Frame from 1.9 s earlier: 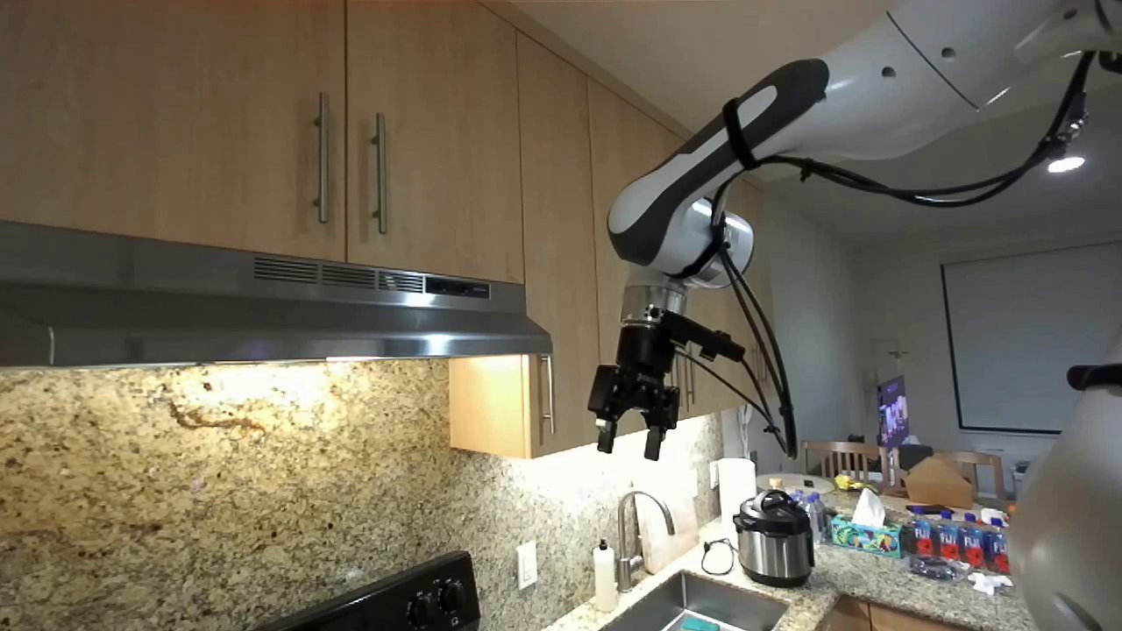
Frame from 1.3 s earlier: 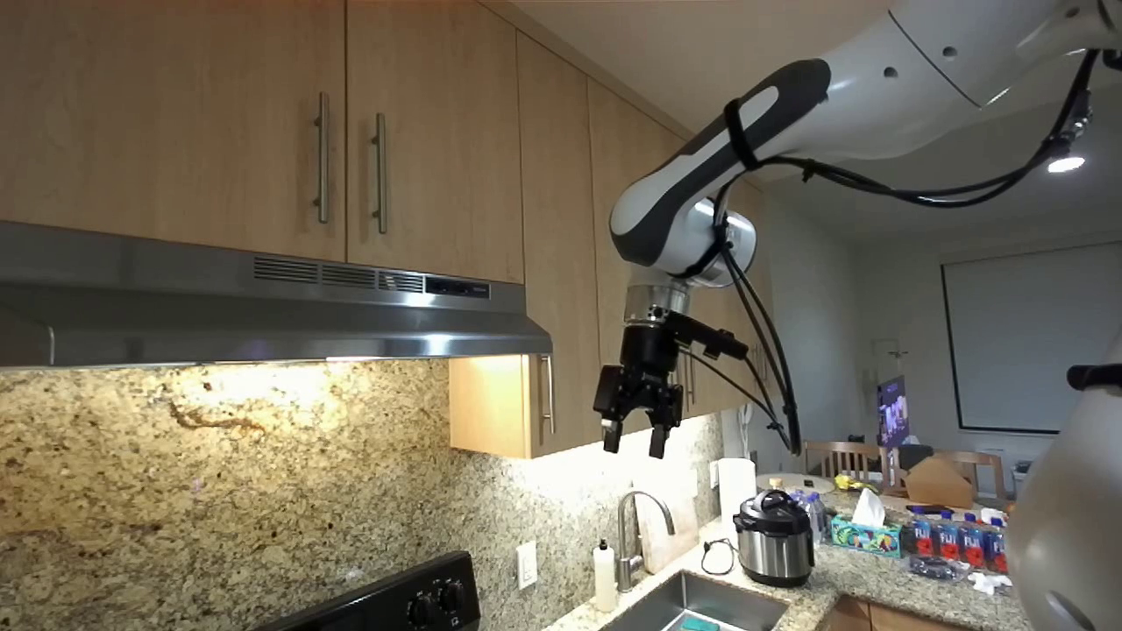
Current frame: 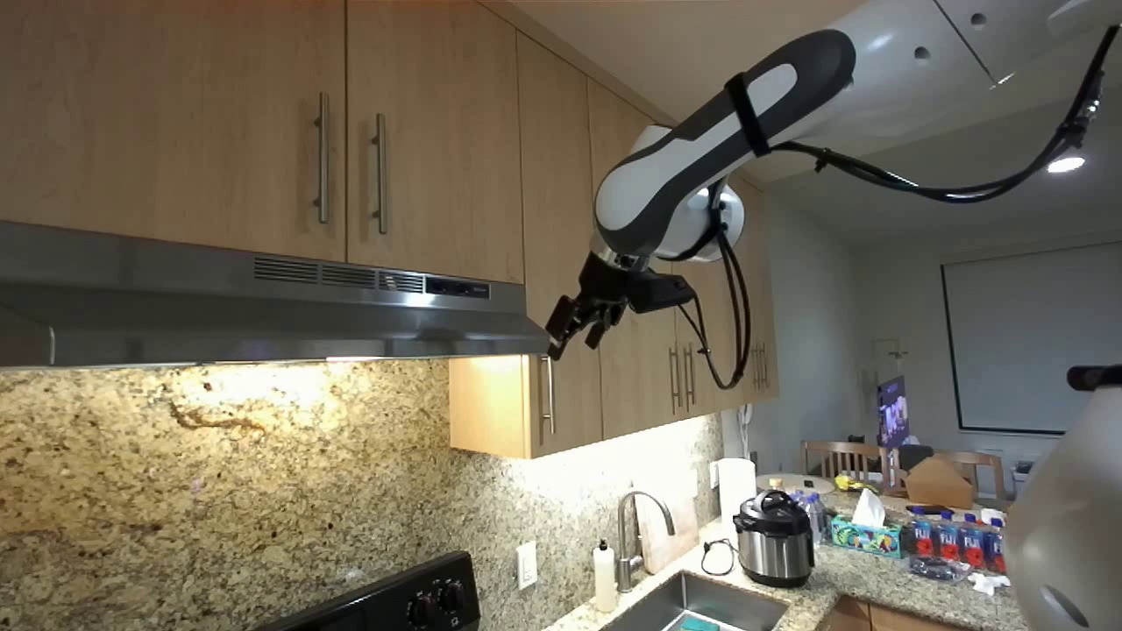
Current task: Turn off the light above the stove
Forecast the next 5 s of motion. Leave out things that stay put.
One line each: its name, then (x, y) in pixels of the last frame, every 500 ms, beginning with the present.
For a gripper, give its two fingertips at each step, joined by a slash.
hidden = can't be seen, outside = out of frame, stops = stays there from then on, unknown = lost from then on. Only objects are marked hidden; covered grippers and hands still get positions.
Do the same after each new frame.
gripper: (588, 345)/(553, 355) (545, 291)/(508, 299) (547, 293)/(509, 300) (535, 290)/(498, 296) (517, 280)/(481, 286) (501, 281)/(465, 286) (504, 290)/(467, 293) (503, 292)/(467, 293) stops

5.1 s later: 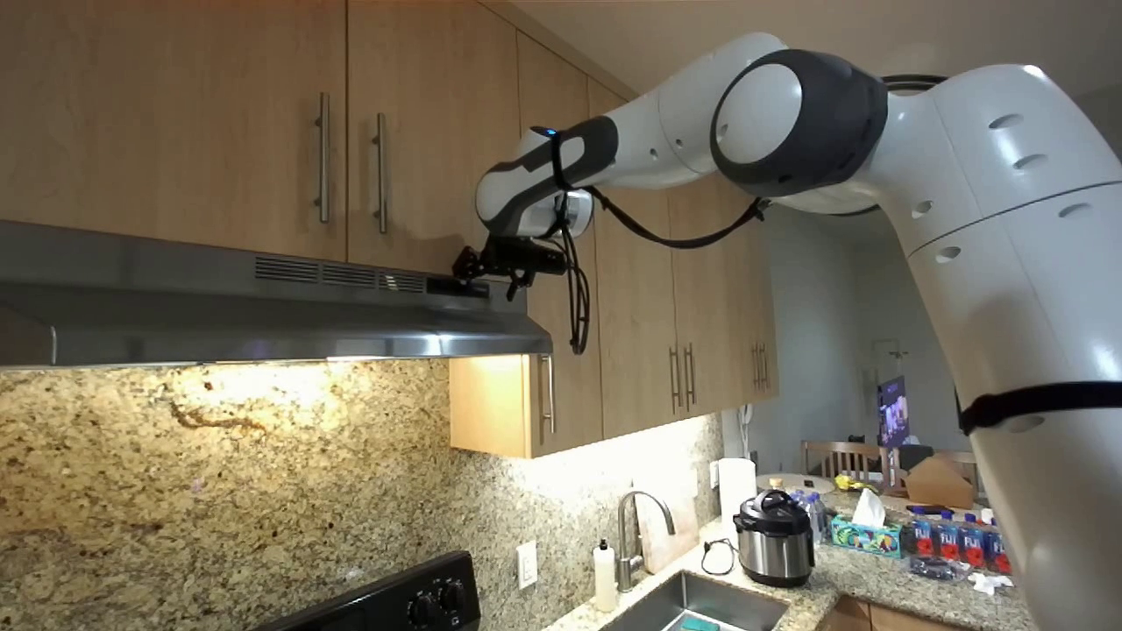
gripper: (508, 299)/(467, 295) (519, 303)/(478, 298) (514, 304)/(473, 299) (511, 304)/(470, 298) (526, 295)/(487, 291) (522, 301)/(483, 297) (536, 284)/(495, 277) (563, 280)/(520, 276) (565, 283)/(521, 280) (562, 290)/(518, 285) (607, 308)/(568, 305)

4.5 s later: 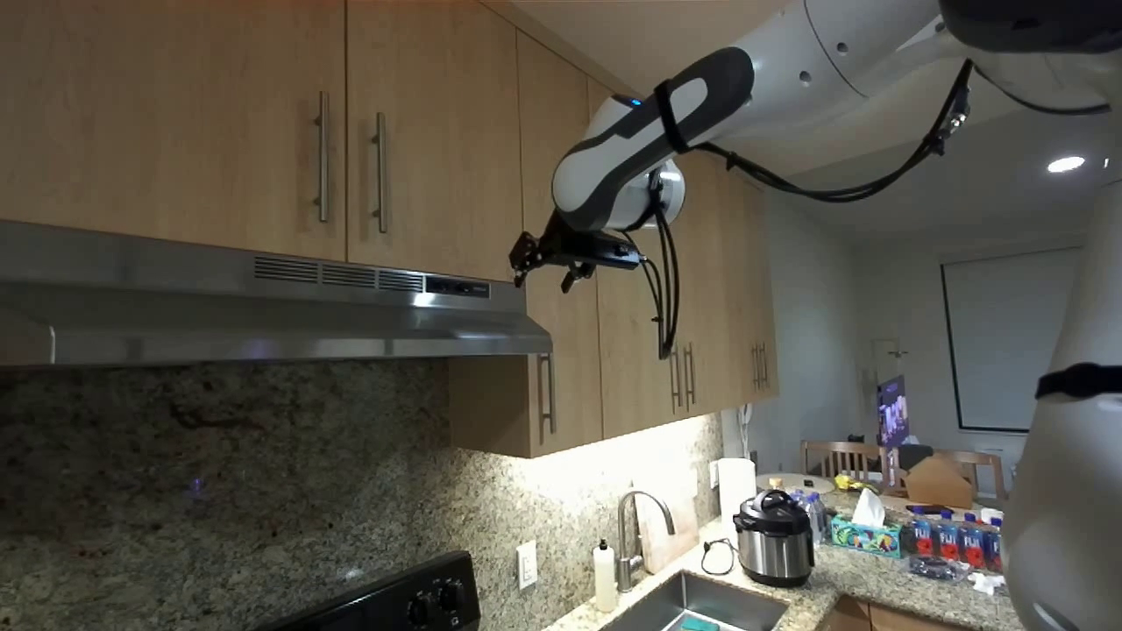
gripper: (562, 291)/(519, 285) (610, 312)/(571, 309) (646, 365)/(611, 365) (641, 381)/(606, 381) (633, 361)/(598, 360) (651, 420)/(615, 420) (675, 466)/(642, 470) (673, 464)/(639, 469) (629, 517)/(591, 524) (586, 562)/(536, 571) (588, 562)/(537, 571)

